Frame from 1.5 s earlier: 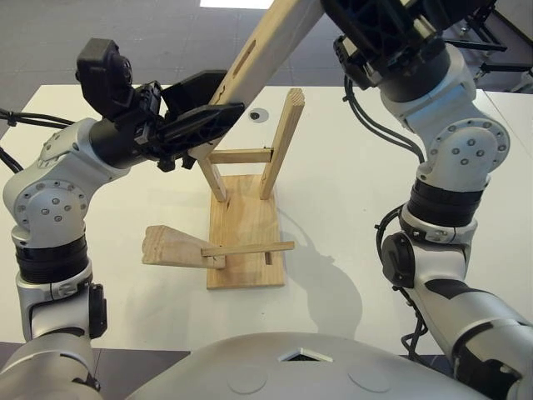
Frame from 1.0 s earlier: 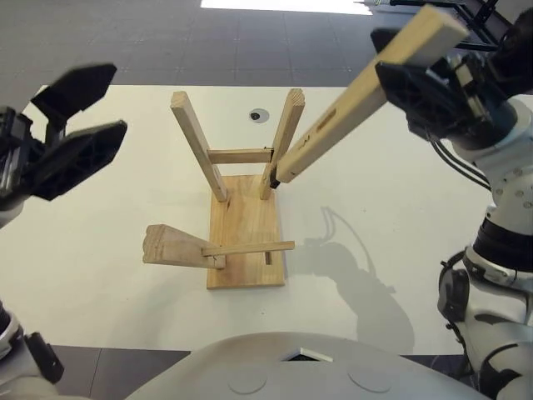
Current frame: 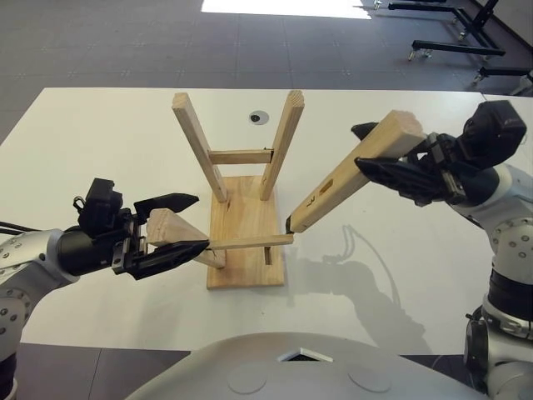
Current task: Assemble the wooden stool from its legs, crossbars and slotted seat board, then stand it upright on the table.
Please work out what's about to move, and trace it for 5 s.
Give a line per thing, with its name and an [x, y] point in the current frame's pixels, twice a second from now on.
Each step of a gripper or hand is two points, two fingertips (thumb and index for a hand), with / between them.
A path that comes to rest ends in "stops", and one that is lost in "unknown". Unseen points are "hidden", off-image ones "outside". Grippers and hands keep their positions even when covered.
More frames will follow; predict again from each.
wooden stool leg: [354, 173] [332, 197] [310, 221] [305, 208] [299, 214] [300, 209] [297, 206] [294, 203] [291, 199] [288, 196] [296, 196]
wooden stool assembly: [234, 201] [230, 198] [226, 195] [224, 193] [226, 189] [231, 183] [229, 179] [227, 177] [226, 176] [225, 175] [233, 178]
left gripper: [199, 198]/[210, 242] [197, 193]/[206, 236] [194, 188]/[202, 229] [195, 187]/[201, 225] [198, 186]/[204, 224] [201, 188]/[209, 226] [203, 186]/[212, 224] [202, 183]/[213, 221] [201, 179]/[213, 218] [202, 177]/[214, 215] [218, 176]/[238, 215]
right gripper: [351, 128]/[355, 160] [329, 157]/[333, 188] [306, 186]/[311, 217] [305, 170]/[307, 199] [297, 181]/[299, 209] [296, 180]/[296, 210] [292, 179]/[292, 210] [289, 176]/[289, 206] [285, 171]/[284, 200] [280, 168]/[279, 197] [284, 170]/[288, 198]
human hand: outside outside outside outside outside outside [491, 23]/[484, 32] [494, 48]/[488, 56] [497, 89]/[494, 96] [501, 123]/[499, 129] [502, 124]/[501, 130]

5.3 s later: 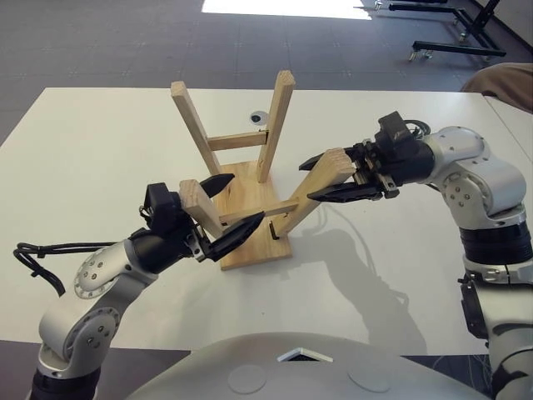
wooden stool leg: [311, 193] [304, 196] [302, 196] [300, 196] [297, 197] [300, 196] [300, 196] [283, 204] [284, 204] [284, 204] [291, 200]
wooden stool assembly: [242, 181] [236, 182] [236, 180] [235, 178] [235, 177] [236, 177] [236, 177] [230, 177] [230, 177] [231, 177] [235, 175]
left gripper: [234, 175]/[265, 213] [225, 175]/[254, 213] [219, 168]/[244, 207] [214, 162]/[235, 202] [208, 155]/[225, 196] [160, 101]/[200, 141] [132, 116]/[189, 148] [143, 97]/[206, 138] [142, 95]/[189, 136] [141, 92]/[173, 134] [147, 94]/[180, 136]
right gripper: [299, 168]/[307, 196] [291, 171]/[297, 199] [299, 148]/[303, 189] [307, 124]/[308, 179] [315, 101]/[313, 168] [318, 0]/[326, 55] [296, 0]/[342, 58] [257, 146]/[265, 203] [269, 105]/[267, 169] [281, 65]/[270, 134] [311, 27]/[293, 102]

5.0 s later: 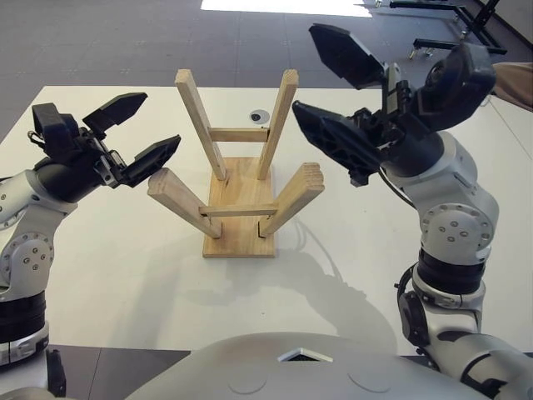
wooden stool leg: [291, 200] [291, 200] [281, 200] [285, 195] [285, 195] [287, 194] [289, 191] [294, 186] [298, 181] stops
wooden stool assembly: [235, 175] [235, 175] [228, 174] [227, 172] [227, 172] [230, 170] [233, 168] [239, 164] [243, 160] stops
left gripper: [147, 94]/[180, 136] [166, 86]/[197, 128] [167, 88]/[197, 129] [167, 85]/[197, 127] [129, 143]/[159, 179] [122, 161]/[151, 196] [136, 151]/[164, 188] [148, 142]/[176, 180] [124, 111]/[162, 150] [112, 70]/[156, 114] [191, 60]/[222, 111]
right gripper: [311, 27]/[293, 102] [291, 53]/[268, 129] [236, 120]/[220, 201] [279, 50]/[252, 121] [331, 98]/[310, 146] [343, 124]/[328, 165] [326, 136]/[317, 179] [322, 139]/[314, 182] [348, 108]/[337, 149] [365, 50]/[357, 103] [317, 17]/[322, 98]

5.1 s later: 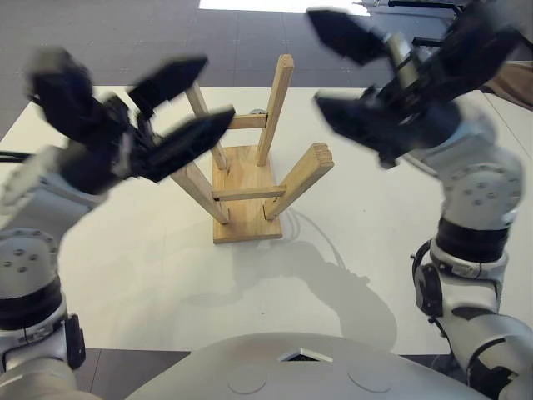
wooden stool leg: [300, 181] [300, 178] [301, 177] [263, 211] [263, 211] [222, 240] [163, 262] [177, 262] [185, 264] [184, 259] [175, 246]
wooden stool assembly: [243, 161] [246, 158] [247, 157] [234, 172] [234, 172] [231, 188] [230, 211] [236, 209] [238, 209] [239, 213] [242, 221]
left gripper: [207, 58]/[235, 110] [171, 56]/[194, 94] [127, 68]/[155, 92] [9, 70]/[41, 81] [111, 89]/[137, 109] [104, 83]/[134, 102] [71, 114]/[106, 139] [120, 186]/[143, 227] [185, 235]/[198, 279] [201, 242]/[214, 280] [207, 251]/[215, 279]
right gripper: [307, 11]/[315, 97] [355, 3]/[365, 28] [311, 97]/[283, 129] [310, 123]/[297, 181] [306, 85]/[297, 116] [284, 158]/[288, 207] [290, 204]/[297, 265] [319, 182]/[317, 232] [306, 201]/[305, 248] [301, 206]/[299, 251] [301, 225]/[298, 255]

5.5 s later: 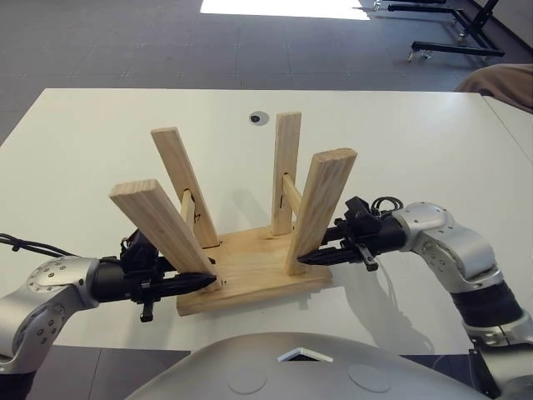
wooden stool leg: [167, 233] [187, 195] [194, 169] [197, 172] [197, 173] [197, 173] hidden hidden hidden hidden [196, 221]
wooden stool assembly: [244, 230] [254, 222] [252, 197] [252, 201] [252, 202] [252, 202] [256, 196] [261, 190] [266, 183] [261, 178] [255, 173]
left gripper: [214, 261]/[217, 277] [222, 233]/[222, 242] [208, 208]/[217, 221] [172, 176]/[179, 188] [170, 238]/[176, 268] [188, 247]/[195, 279] [188, 238]/[196, 264] [182, 228]/[192, 247] [177, 219]/[187, 231] [171, 194]/[179, 194] [164, 169]/[171, 157]
right gripper: [300, 243]/[297, 259] [306, 230]/[304, 243] [297, 217]/[293, 226] [314, 187]/[315, 192] [335, 210]/[334, 248] [317, 221]/[316, 266] [329, 215]/[329, 250] [351, 208]/[352, 230] [372, 200]/[376, 209] [361, 183]/[374, 181] [350, 166]/[372, 153]

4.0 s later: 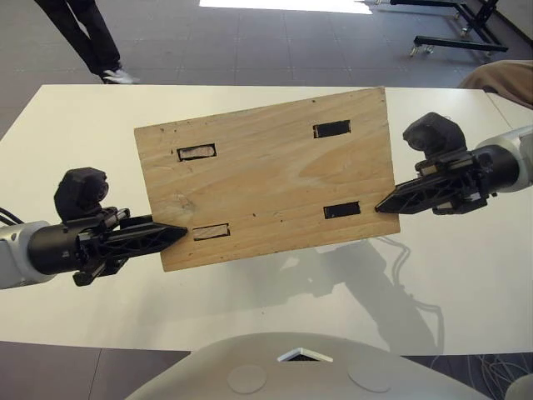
wooden stool leg: hidden hidden [196, 221] [187, 221] [183, 220] [181, 178] [176, 148] stops
wooden stool assembly: [266, 183] [261, 178] [255, 173] [241, 171] [233, 172] [225, 136] [216, 111] stops
left gripper: [177, 219]/[187, 231] [171, 194]/[179, 194] [164, 169]/[171, 157] [140, 157]/[145, 153] [158, 186]/[161, 201] [192, 177]/[198, 193] [190, 130]/[205, 146] [143, 67]/[183, 75] [126, 53]/[174, 61] [120, 41]/[170, 49] [115, 35]/[166, 41]
right gripper: [372, 200]/[376, 209] [361, 183]/[374, 181] [350, 166]/[372, 153] [358, 140]/[395, 132] [324, 186]/[364, 211] [279, 182]/[283, 211] [306, 122]/[287, 139] [388, 54]/[341, 57] [420, 49]/[362, 47] [434, 44]/[366, 43] [430, 34]/[357, 40]

